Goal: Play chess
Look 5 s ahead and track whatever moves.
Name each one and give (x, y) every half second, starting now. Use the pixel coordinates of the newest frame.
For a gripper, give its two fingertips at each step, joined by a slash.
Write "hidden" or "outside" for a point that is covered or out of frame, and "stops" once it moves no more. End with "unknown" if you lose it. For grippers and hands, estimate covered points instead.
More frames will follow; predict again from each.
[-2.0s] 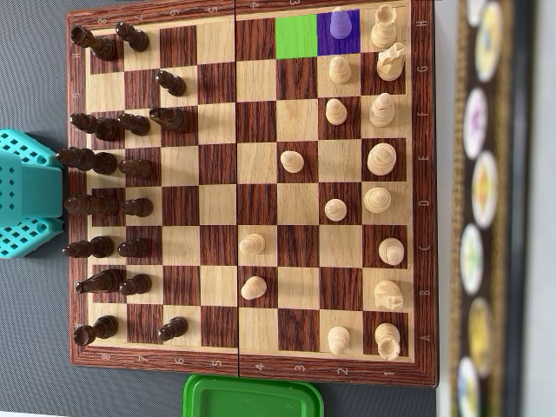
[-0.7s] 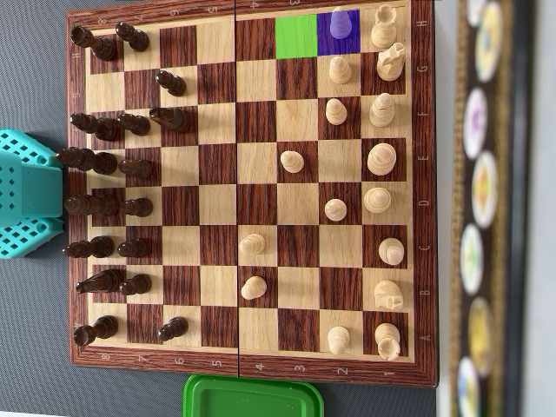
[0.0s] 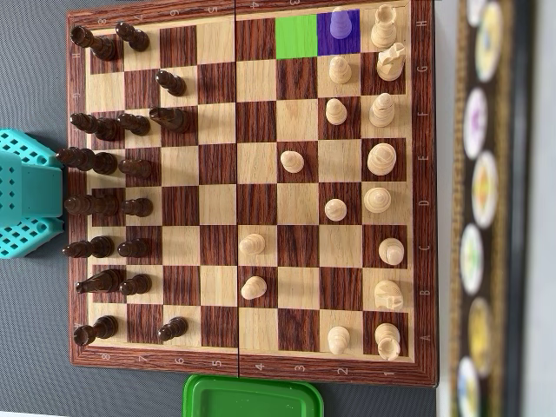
gripper: outside outside outside outside outside outside outside outside/(86, 6) outside outside outside

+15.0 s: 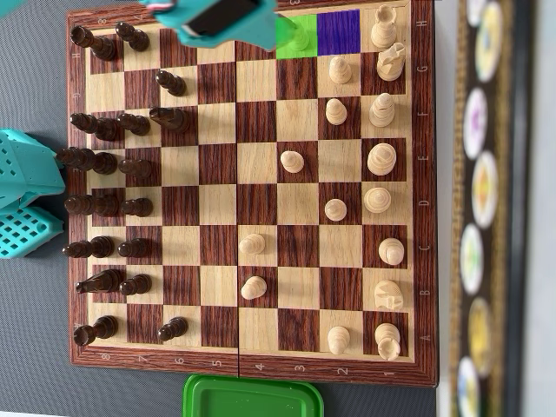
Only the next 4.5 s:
gripper: outside outside/(224, 13) (130, 130)/(132, 150) (127, 147)/(129, 169) outside outside outside outside stops

